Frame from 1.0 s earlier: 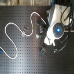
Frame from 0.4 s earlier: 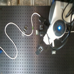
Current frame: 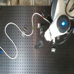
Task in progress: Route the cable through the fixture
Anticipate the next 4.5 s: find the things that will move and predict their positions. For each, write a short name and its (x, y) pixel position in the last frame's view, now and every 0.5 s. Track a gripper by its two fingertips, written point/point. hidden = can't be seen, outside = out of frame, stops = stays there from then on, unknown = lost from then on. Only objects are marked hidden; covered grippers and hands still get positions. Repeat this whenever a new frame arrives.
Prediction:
robot's right gripper: (53, 30)/(53, 30) (56, 29)/(56, 29) (54, 29)/(55, 29) (53, 29)/(54, 29) (53, 29)/(54, 29) (53, 30)/(54, 29) (53, 30)/(53, 30) (52, 30)/(53, 29) (51, 30)/(52, 29) (51, 32)/(52, 31)

